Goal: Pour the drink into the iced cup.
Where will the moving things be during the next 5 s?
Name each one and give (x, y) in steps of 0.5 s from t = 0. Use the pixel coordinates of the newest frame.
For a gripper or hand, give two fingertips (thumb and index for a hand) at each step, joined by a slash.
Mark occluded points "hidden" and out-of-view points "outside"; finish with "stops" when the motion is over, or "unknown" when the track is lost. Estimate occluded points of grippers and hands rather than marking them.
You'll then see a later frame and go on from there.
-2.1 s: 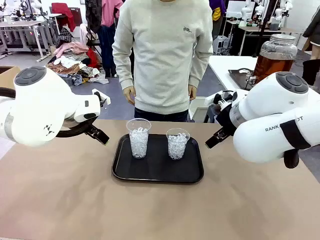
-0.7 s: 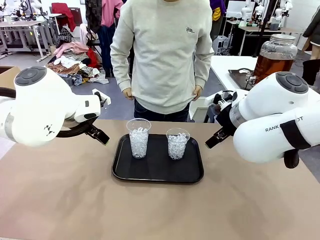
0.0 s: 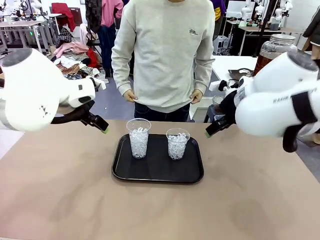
hand on the left: (137, 98)/(134, 101) (136, 100)/(135, 104) (134, 99)/(132, 103) (131, 107)/(129, 109) (138, 116)/(134, 119) (139, 117)/(135, 120) (141, 118)/(138, 121) (141, 118)/(138, 121) (122, 102)/(120, 106) (122, 73)/(121, 77) (136, 90)/(138, 104)
hand on the right: (190, 97)/(192, 103) (194, 99)/(191, 103) outside (192, 113)/(190, 115) (181, 119)/(183, 122) (187, 119)/(189, 121) (192, 120)/(193, 123) stops
robot's left gripper: (106, 131)/(89, 123) (96, 117)/(82, 117) (88, 107)/(80, 117) (85, 108)/(82, 121) (83, 110)/(80, 124) (77, 107)/(77, 124) stops
robot's right gripper: (225, 127)/(208, 135) (231, 117)/(214, 117) (239, 117)/(227, 106) (240, 122)/(232, 108) (241, 124)/(234, 110) (241, 125)/(239, 107) (245, 125)/(246, 105) stops

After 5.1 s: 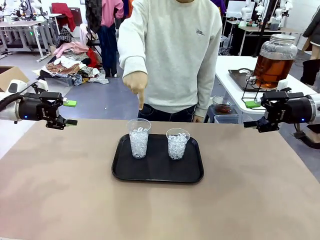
hand on the left: (138, 94)/(141, 109) (140, 92)/(142, 108) (139, 94)/(141, 111) (137, 94)/(139, 111) (135, 92)/(138, 107) (136, 93)/(139, 109) (134, 89)/(136, 106) (134, 90)/(137, 106) stops
robot's left gripper: (76, 105)/(77, 123) (76, 105)/(77, 123) (76, 105)/(77, 123) (76, 105)/(78, 123) (82, 108)/(85, 122) (86, 115)/(91, 120) (88, 121)/(93, 122) (88, 121)/(93, 121) (96, 132)/(101, 122) (108, 141)/(111, 126) (110, 141)/(113, 127)

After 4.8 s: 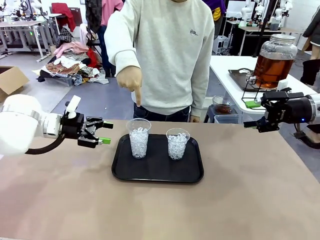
hand on the left: (135, 91)/(138, 106) (135, 92)/(138, 107) (137, 90)/(140, 106) (138, 89)/(142, 104) (136, 83)/(140, 93) (132, 83)/(133, 86) (134, 98)/(131, 101) (137, 106)/(135, 109) (134, 107)/(132, 110) (132, 108)/(129, 111) (132, 111)/(129, 114)
robot's left gripper: (110, 141)/(114, 126) (110, 141)/(113, 127) (113, 142)/(116, 128) (118, 137)/(120, 124) (123, 142)/(124, 128) (123, 141)/(124, 127) (122, 140)/(124, 127) (126, 142)/(127, 130) (127, 145)/(129, 132) (130, 145)/(131, 133) (131, 145)/(132, 133)

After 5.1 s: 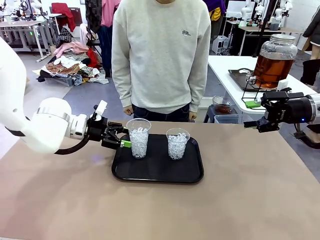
tall clear plastic cup with ice: (139, 139) (139, 139) (139, 139) (139, 139) (140, 138) (140, 136) (141, 133) (145, 120) (150, 105) (151, 100) (151, 100)
hand on the left: (133, 113)/(130, 116) (136, 115)/(133, 118) (138, 116)/(135, 119) (138, 116)/(135, 119) (138, 117)/(135, 119) (137, 117)/(134, 119) (137, 117)/(134, 119) (137, 116)/(134, 119) (137, 116)/(134, 119) (148, 100)/(138, 100) (166, 73)/(143, 68)
hand on the right: (190, 118)/(191, 120) (193, 120)/(194, 122) (195, 121)/(196, 123) (196, 121)/(196, 123) (194, 121)/(195, 123) (194, 121)/(194, 124) (194, 121)/(194, 124) (194, 121)/(195, 124) (194, 121)/(195, 124) (195, 121)/(196, 123) (197, 121)/(198, 123)
robot's left gripper: (131, 145)/(133, 133) (135, 146)/(136, 133) (140, 148)/(141, 135) (143, 146)/(144, 134) (145, 146)/(146, 135) (147, 144)/(147, 137) (148, 141)/(148, 134) (152, 124)/(152, 118) (160, 108)/(159, 102) (158, 104)/(157, 99) (159, 105)/(157, 99)

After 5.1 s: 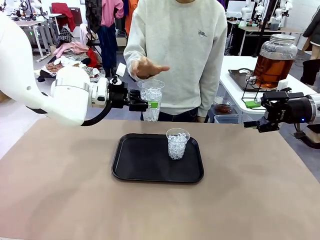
tall clear plastic cup with ice: (151, 100) (151, 100) (152, 100) (152, 100) (152, 100) (152, 100) (151, 99) (150, 98) (155, 98) (158, 97) (166, 94)
hand on the left: (170, 68)/(145, 62) (170, 83)/(138, 89) (169, 85)/(138, 89) (168, 86)/(139, 89) (167, 87)/(139, 89) (167, 86)/(139, 89) (166, 86)/(138, 89) (165, 85)/(138, 88) (170, 83)/(144, 86) (173, 81)/(147, 85) (180, 78)/(157, 83)
robot's left gripper: (159, 105)/(157, 99) (159, 105)/(157, 99) (159, 105)/(157, 99) (159, 105)/(158, 99) (159, 105)/(158, 99) (159, 105)/(158, 99) (157, 106)/(155, 97) (151, 103)/(150, 94) (134, 98)/(133, 90) (114, 94)/(114, 85) (115, 95)/(115, 86)

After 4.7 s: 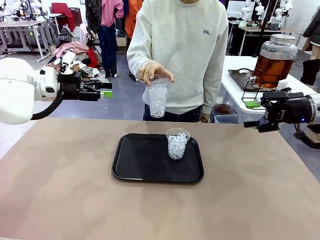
tall clear plastic cup with ice: (158, 97) (170, 93) (204, 86) (223, 87) (229, 92) (233, 94) (237, 92) stops
hand on the left: (173, 81)/(147, 85) (185, 76)/(163, 82) (212, 73)/(211, 73) (230, 78)/(238, 72) (239, 84)/(247, 74) (247, 76)/(254, 69) (251, 69)/(257, 65) (253, 68)/(258, 65) (254, 67)/(260, 64) stops
hand on the right: (199, 119)/(202, 122) (197, 117)/(199, 120) (206, 89)/(206, 96) outside (227, 90)/(231, 92) (233, 89)/(236, 90) (237, 88)/(241, 87) stops

